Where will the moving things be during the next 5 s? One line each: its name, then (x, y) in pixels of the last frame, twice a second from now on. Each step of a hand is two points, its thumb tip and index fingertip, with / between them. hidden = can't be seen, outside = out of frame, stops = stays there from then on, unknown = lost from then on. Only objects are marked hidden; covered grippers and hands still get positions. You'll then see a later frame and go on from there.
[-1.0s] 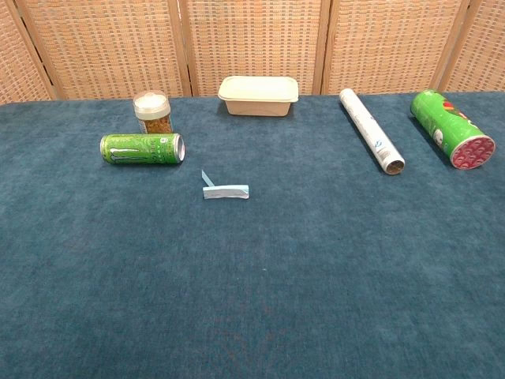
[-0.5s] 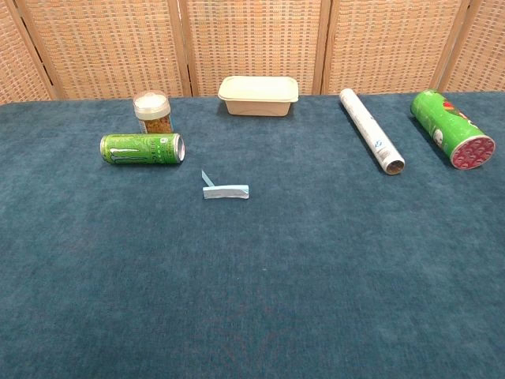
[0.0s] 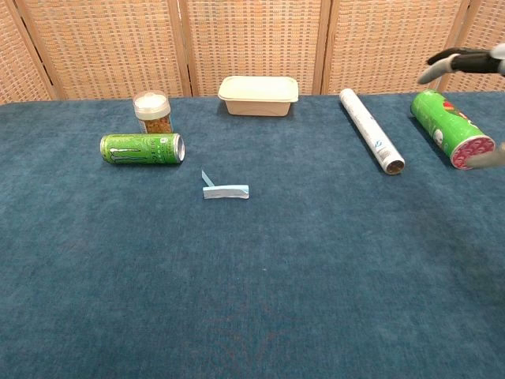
light blue sticky note pad: (226, 192) (226, 192) (226, 192) (226, 192) (226, 192) (226, 192) (221, 185) (224, 164) (230, 161) (228, 163) (225, 167)
thin light blue paper strip: (208, 179) (208, 179) (208, 179) (208, 179) (208, 179) (208, 178) (201, 171) (199, 149) (204, 147) (200, 150) (196, 152)
left robot hand: outside outside outside outside outside outside outside outside (112, 144)/(139, 109) (157, 163)/(192, 115) (181, 165)/(217, 114)
right robot hand: (467, 162)/(420, 81) (312, 151)/(301, 119) (270, 169)/(265, 149) (250, 182)/(247, 166) (245, 195)/(241, 178) (238, 199)/(235, 186) (233, 188)/(232, 179) (238, 166)/(235, 156) (245, 163)/(241, 153) (242, 165)/(239, 156) (240, 167)/(237, 158)

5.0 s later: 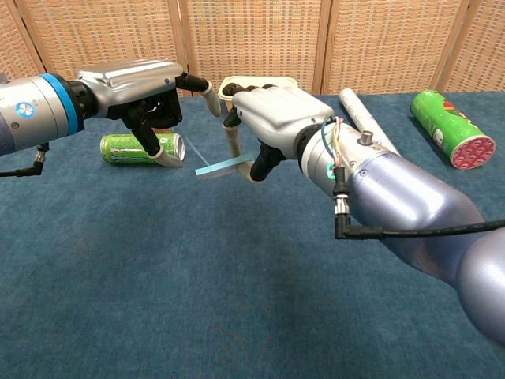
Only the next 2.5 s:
light blue sticky note pad: (225, 167) (233, 163) (239, 158) (242, 155) (254, 155) (286, 166)
thin light blue paper strip: (196, 152) (205, 150) (211, 147) (212, 145) (201, 148) (135, 147)
left robot hand: (181, 165)/(217, 114) (194, 163)/(212, 135) (199, 154)/(209, 135) (203, 145)/(209, 137) (191, 145)/(194, 140) (123, 145)/(125, 140)
right robot hand: (240, 167)/(237, 158) (248, 164)/(244, 154) (254, 159)/(251, 150) (257, 157)/(253, 147) (269, 156)/(265, 147) (299, 168)/(295, 158)

